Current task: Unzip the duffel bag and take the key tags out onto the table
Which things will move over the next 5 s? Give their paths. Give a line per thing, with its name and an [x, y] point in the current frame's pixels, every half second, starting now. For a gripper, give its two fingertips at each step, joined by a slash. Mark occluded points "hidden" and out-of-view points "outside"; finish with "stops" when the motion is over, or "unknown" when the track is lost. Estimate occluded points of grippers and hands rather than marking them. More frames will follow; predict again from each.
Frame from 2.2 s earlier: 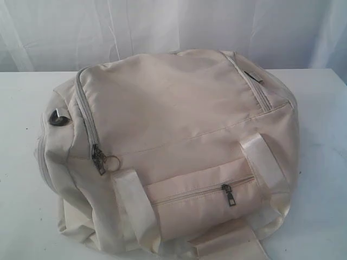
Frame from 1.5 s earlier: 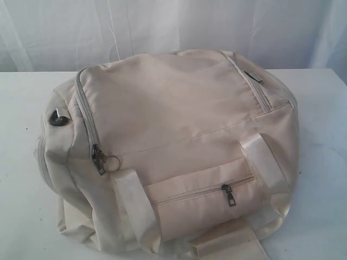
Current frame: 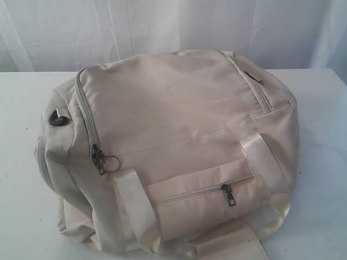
robot's left gripper: outside outside [35, 158]/[37, 160] [46, 156]/[48, 157] [52, 155]/[53, 157] [52, 153]/[54, 155] [53, 149]/[54, 151] [80, 166]/[80, 168] [122, 141]/[113, 185] [123, 144]/[118, 186] [128, 159]/[126, 174]
robot's right gripper: outside [313, 170]/[313, 170] [220, 144]/[220, 144] [155, 175]/[160, 171] [129, 204]/[164, 185] [125, 214]/[148, 202] [159, 204]/[159, 204] [163, 201]/[164, 201] [155, 204]/[155, 203] [153, 201]/[153, 201] [152, 201]/[153, 201]

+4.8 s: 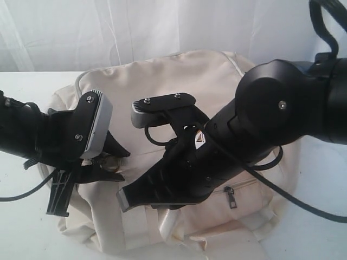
beige duffel bag: [169, 153] [169, 151] [170, 152] [170, 152] [170, 152] [170, 152] [170, 152] [170, 151] [169, 152] [171, 155] [177, 161]
robot's left gripper: [127, 152]/[124, 179] [124, 154]/[123, 164] [120, 127]/[120, 165] [83, 151]/[102, 177] [54, 164]/[84, 177] [72, 172]/[102, 177] [78, 167]/[106, 172] [85, 156]/[103, 160] [78, 128]/[97, 134] [83, 108]/[102, 112] [71, 106]/[90, 109]
robot's right gripper: [152, 201]/[153, 201] [152, 200]/[152, 200] [152, 202]/[152, 202] [152, 202]/[152, 202] [152, 201]/[152, 201] [152, 201]/[152, 201] [151, 200]/[151, 200] [152, 201]/[152, 201] [153, 204]/[153, 204] [167, 232]/[167, 232] [201, 259]/[201, 259]

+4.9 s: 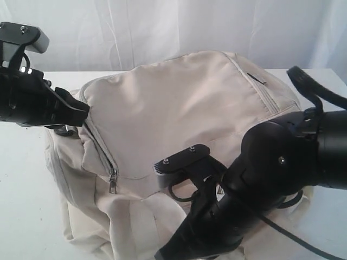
beige duffel bag: [176, 161] [179, 162] [177, 159] [176, 158] [176, 159] [176, 160] [177, 161] [177, 161] [177, 161] [177, 165] [180, 167]
robot's left gripper: [71, 105]/[90, 108] [70, 106]/[90, 109] [69, 113]/[88, 117] [76, 98]/[95, 101] [76, 97]/[95, 100] [81, 90]/[84, 91] [68, 108]/[72, 111] [72, 118]/[87, 140] [88, 132]/[90, 135] [82, 116]/[84, 118] [84, 93]/[86, 96]
robot's right gripper: [193, 257]/[193, 257] [228, 250]/[228, 249] [179, 227]/[210, 204] [95, 171]/[131, 140] [88, 174]/[114, 151] [101, 189]/[106, 183] [102, 197]/[107, 191] [102, 197]/[107, 191] [103, 200]/[108, 194] [103, 201]/[108, 195] [118, 240]/[123, 234]

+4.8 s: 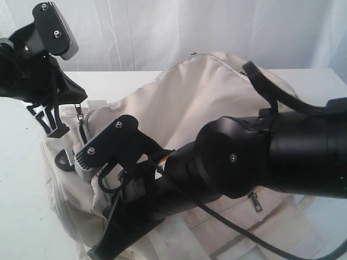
beige duffel bag: [177, 167] [186, 167] [194, 168] [199, 169] stops
robot's left gripper: [84, 94]/[85, 97] [89, 101]/[90, 104] [95, 108]/[97, 110] [105, 111]/[107, 113] [118, 106]/[119, 108] [117, 104]/[119, 106] [117, 104]/[119, 106] [118, 99]/[120, 102] [137, 87]/[139, 89] [154, 66]/[155, 68] [164, 52]/[166, 54]
robot's right gripper: [108, 224]/[113, 218] [154, 247]/[158, 241] [206, 253]/[210, 247] outside/[231, 245] [140, 193]/[175, 160] [86, 176]/[119, 148] [124, 172]/[127, 169] [131, 167]/[134, 165] [132, 169]/[135, 167] [137, 177]/[140, 175] [165, 230]/[168, 227]

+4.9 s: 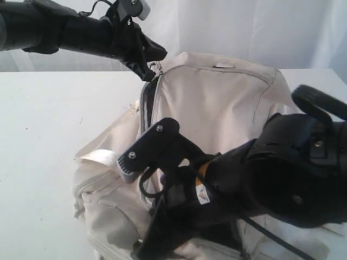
beige duffel bag: [198, 171] [198, 171] [198, 172] [197, 172] [197, 172] [196, 172] [179, 165] [162, 157] [152, 158] [144, 158] [145, 159]
robot's left gripper: [164, 53]/[166, 54] [163, 58]/[165, 60] [155, 61]/[156, 62] [130, 27]/[145, 41] [142, 58]/[155, 67] [150, 79]/[152, 81] [112, 82]/[114, 82] [68, 88]/[70, 87] [30, 124]/[33, 123] [29, 154]/[32, 153] [4, 87]/[20, 84]
robot's right gripper: [155, 219]/[157, 216] [200, 250]/[203, 247] [204, 246]/[212, 239] [203, 257]/[243, 224] outside outside outside [268, 181]/[291, 179] [241, 122]/[259, 119] [234, 90]/[254, 85] [131, 99]/[156, 79]

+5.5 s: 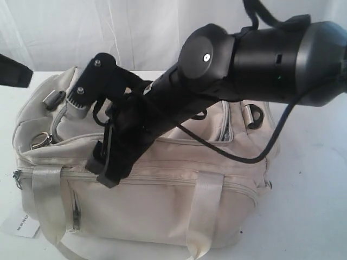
robot's left gripper: [26, 81]/[40, 83] [62, 115]/[77, 125] [64, 127]/[77, 137] [58, 127]/[75, 137] [58, 125]/[75, 135] [56, 121]/[74, 131] [43, 118]/[58, 135] [59, 129]/[64, 153] [56, 122]/[61, 144] [43, 83]/[56, 102] [51, 101]/[60, 122]
robot's right gripper: [92, 170]/[112, 133] [108, 251]/[125, 209] [101, 248]/[124, 209] [101, 119]/[117, 82] [114, 178]/[129, 136] [126, 157]/[128, 153] [127, 132]/[128, 131] [129, 134]/[130, 133] [132, 139]/[133, 137] [127, 147]/[128, 146] [123, 157]/[132, 141]

